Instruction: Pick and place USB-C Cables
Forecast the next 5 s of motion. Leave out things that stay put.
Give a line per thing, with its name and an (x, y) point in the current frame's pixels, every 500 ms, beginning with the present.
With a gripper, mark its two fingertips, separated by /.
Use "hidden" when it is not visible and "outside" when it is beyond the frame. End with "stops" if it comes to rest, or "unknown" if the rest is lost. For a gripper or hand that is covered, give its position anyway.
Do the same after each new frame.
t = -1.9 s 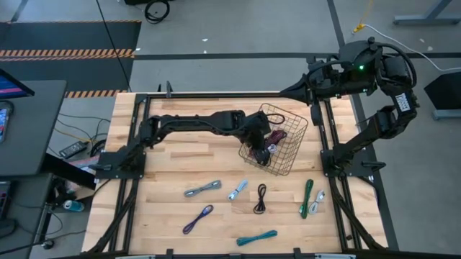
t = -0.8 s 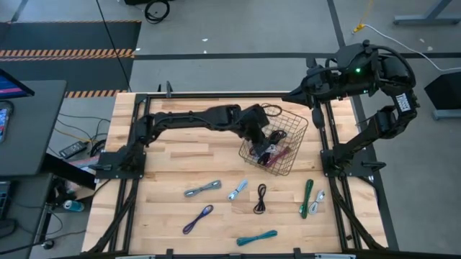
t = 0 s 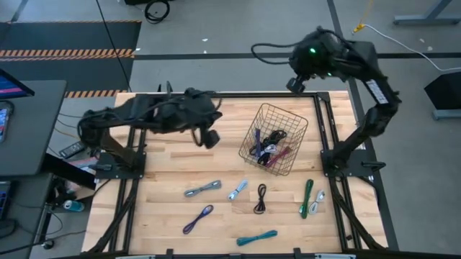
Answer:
wire basket: (273, 140) (273, 140) (273, 140) (273, 140) (273, 140) (267, 137) (255, 134) (243, 134) (236, 145) (236, 150) (236, 154)
maroon cable: (278, 157) (278, 157) (278, 157) (278, 157) (278, 157) (271, 156) (255, 154) (238, 155) (228, 164) (227, 170) (227, 174)
robot's left gripper: (221, 114)/(222, 115) (196, 120)/(197, 121) (192, 121)/(192, 121) (191, 120)/(192, 121) (192, 120)/(192, 121) (192, 120)/(192, 121) (192, 120)/(192, 121) (191, 116)/(191, 116) (187, 112)/(188, 112) stops
robot's right gripper: (292, 68)/(292, 68) (292, 90)/(292, 90) (282, 108)/(284, 105) (281, 107)/(284, 103) (280, 114)/(283, 110) (280, 114)/(281, 112) (278, 115)/(279, 115) (264, 123)/(265, 123) (261, 137)/(261, 137) (266, 144)/(266, 144) (266, 148)/(266, 148)

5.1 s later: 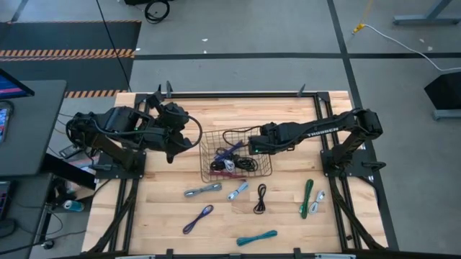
white cable: (316, 202) (316, 202) (316, 202) (316, 202) (316, 202) hidden hidden hidden (291, 158) (269, 138) (253, 141)
robot's left gripper: (188, 113)/(188, 114) (188, 114)/(188, 114) (187, 112)/(188, 112) (187, 108)/(187, 108) (184, 100)/(185, 100) stops
robot's right gripper: (265, 148)/(266, 148) (263, 139)/(267, 138) (267, 139)/(270, 138) (297, 165)/(301, 163) (304, 196)/(311, 195) (319, 206)/(328, 205) (309, 212)/(318, 211) (312, 211)/(314, 211) (296, 194)/(297, 194) (268, 145)/(269, 145) (254, 149)/(254, 148)

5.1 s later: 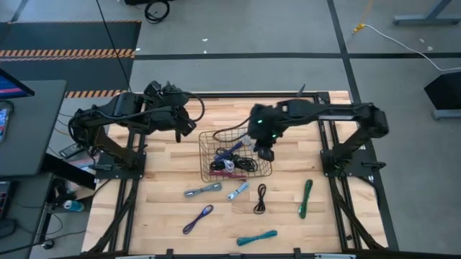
white cable: (251, 144) (245, 155) (246, 162) (246, 173) stops
green cable: (305, 199) (305, 199) (305, 199) (305, 199) (305, 199) (305, 199) hidden hidden hidden hidden (278, 150)
robot's right gripper: (254, 151)/(254, 151) (253, 161)/(253, 161) (255, 165)/(254, 163) (255, 162)/(254, 157) (268, 162)/(270, 158) (282, 181)/(288, 178) (297, 211)/(308, 211) (299, 210)/(309, 211) (300, 210)/(305, 210) (296, 211)/(298, 210) (280, 164)/(281, 163)

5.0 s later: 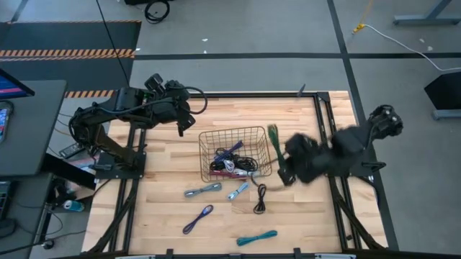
green cable: (278, 150) (247, 134) (235, 156) (237, 162) (239, 163) stops
robot's left gripper: (184, 94)/(185, 95) (184, 94)/(185, 95) (184, 94)/(184, 95) (184, 94)/(184, 95) (184, 95)/(185, 95) (190, 123)/(190, 123) (183, 160)/(183, 160) (185, 187)/(189, 190) (185, 190)/(190, 195) (189, 192)/(194, 197) (189, 191)/(193, 198)
robot's right gripper: (280, 164)/(281, 163) (258, 146)/(258, 145) (250, 162)/(250, 161) (252, 164)/(252, 163) (251, 160)/(248, 152) (257, 117)/(258, 109) (278, 83)/(283, 75) (282, 78)/(287, 70) (281, 77)/(286, 69) stops

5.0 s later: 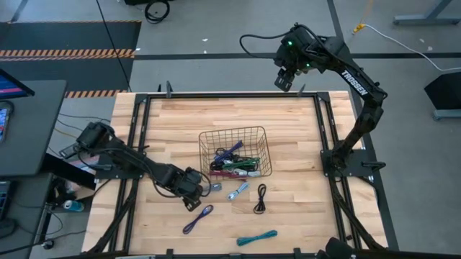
gray cable: (203, 190) (203, 190) (204, 190) (207, 185) (235, 142) (241, 147) (241, 153) (242, 153) stops
robot's left gripper: (189, 191)/(193, 198) (186, 191)/(189, 198) (189, 198)/(190, 200) (185, 192)/(185, 194) (214, 146)/(214, 148) (223, 147)/(223, 149) (227, 155)/(227, 157) (227, 155)/(228, 159) (224, 146)/(228, 155) (218, 151)/(223, 159) (209, 181)/(217, 189)

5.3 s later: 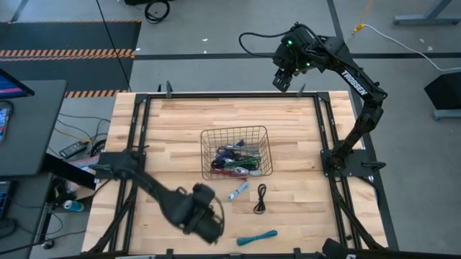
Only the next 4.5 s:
robot's left gripper: (199, 205)/(207, 212) (198, 223)/(205, 230) (200, 218)/(206, 224) (198, 207)/(202, 215) (198, 212)/(202, 220) (194, 213)/(198, 220) (195, 211)/(199, 217) (196, 203)/(200, 210) (198, 211)/(203, 218) (197, 206)/(202, 212)

